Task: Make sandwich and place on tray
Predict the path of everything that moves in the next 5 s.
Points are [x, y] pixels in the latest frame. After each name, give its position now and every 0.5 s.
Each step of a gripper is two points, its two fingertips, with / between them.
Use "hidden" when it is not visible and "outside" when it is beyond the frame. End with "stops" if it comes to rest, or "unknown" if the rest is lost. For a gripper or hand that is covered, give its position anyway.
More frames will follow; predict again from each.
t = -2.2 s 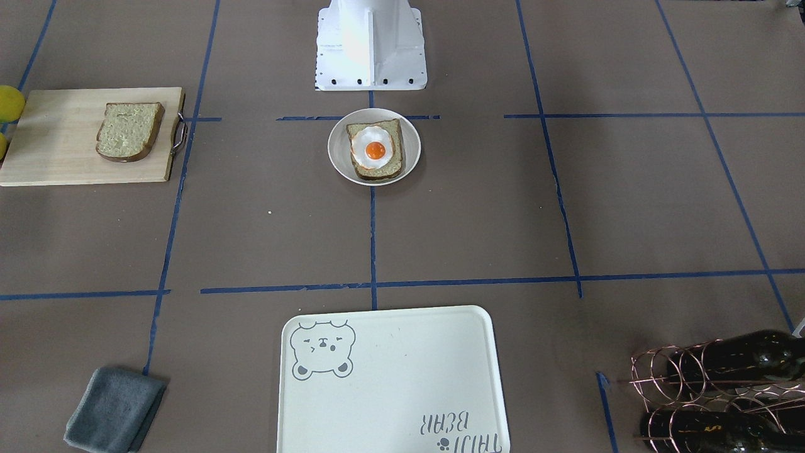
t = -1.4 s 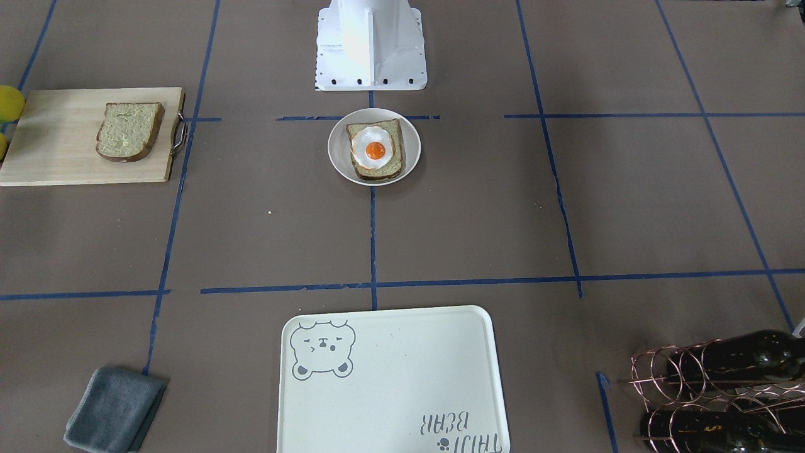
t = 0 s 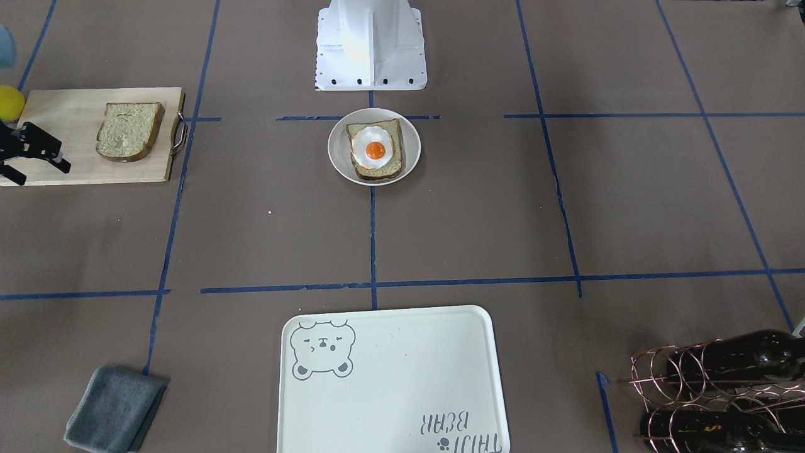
plain bread slice: [130, 131] [130, 131] [130, 131] [130, 131] [132, 131] [134, 131] [152, 129] [186, 126] [237, 125] [321, 132] [372, 137]
robot's right gripper: [66, 171]/[25, 182] [111, 144]/[73, 152] [106, 137]/[75, 144] [115, 137]/[88, 144] [117, 138]/[94, 143] [110, 141]/[105, 142] [113, 136]/[111, 137] [137, 118]/[136, 119] [215, 132]/[214, 133] [314, 140]/[313, 141] [358, 142]/[356, 143]

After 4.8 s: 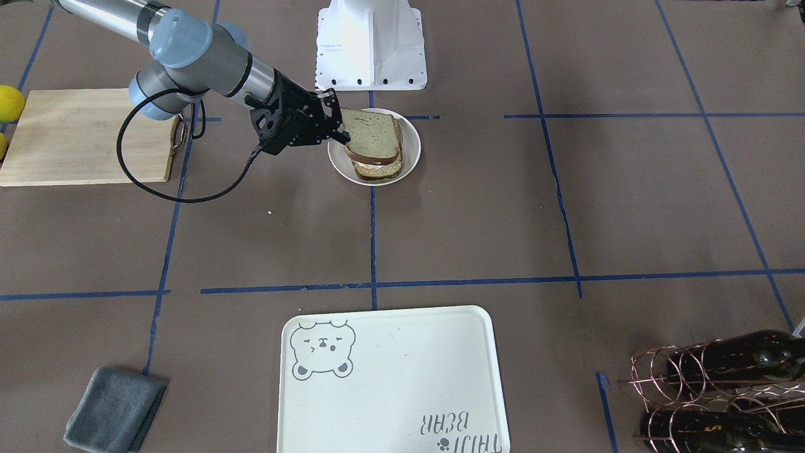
robot's left gripper: outside outside outside outside outside/[804, 139] outside/[787, 156] [751, 191]/[699, 165] [607, 170]/[560, 149] [512, 160]/[469, 149] [463, 163]/[429, 158] [447, 160]/[416, 156]
robot's right gripper: [348, 140]/[347, 142] [360, 146]/[359, 147] [361, 148]/[350, 157] [310, 190]/[272, 206] [151, 231]/[104, 248] outside outside outside outside outside outside

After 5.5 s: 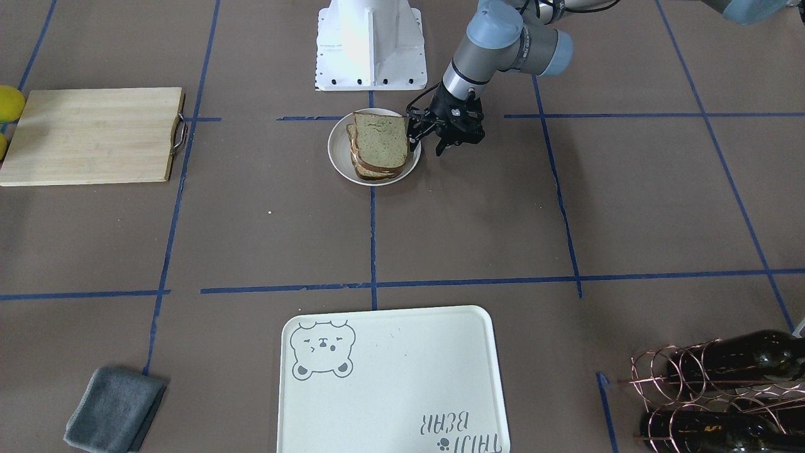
plain bread slice: [381, 142] [383, 142] [380, 142] [388, 167] [401, 222] [388, 318] [393, 346] [398, 370] stops
round white plate: [374, 147] [376, 147] [374, 148] [382, 173] [396, 229] [385, 325] [388, 354] [390, 379] stops
bread slice with fried egg: [375, 150] [377, 150] [375, 151] [383, 176] [396, 232] [385, 329] [389, 357] [392, 380] stops
robot's left gripper: [434, 156]/[410, 152] [424, 155]/[414, 153] [417, 152]/[416, 151] [428, 159]/[427, 158] [451, 224]/[449, 223] [444, 323]/[442, 322] [446, 372]/[444, 372] [464, 374]/[431, 372] [519, 330]/[467, 323] [624, 222]/[572, 208] [795, 168]/[739, 152]

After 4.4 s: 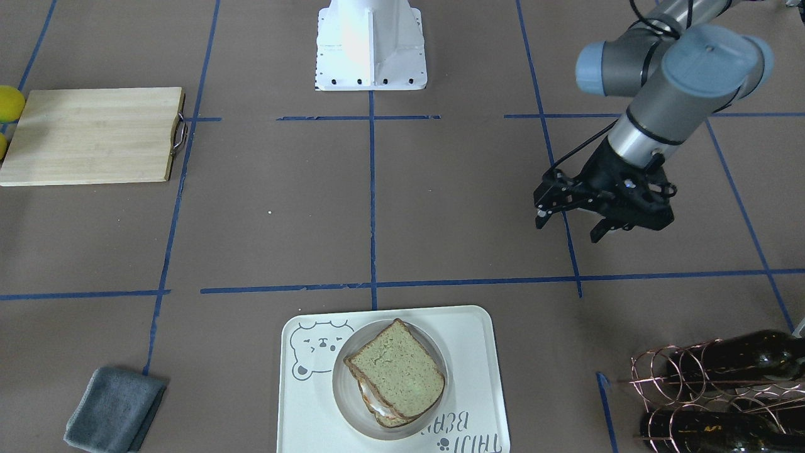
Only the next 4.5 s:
robot's left gripper: [591, 243]/[540, 229] [760, 183]/[704, 167] outside/[804, 116] outside outside outside stops

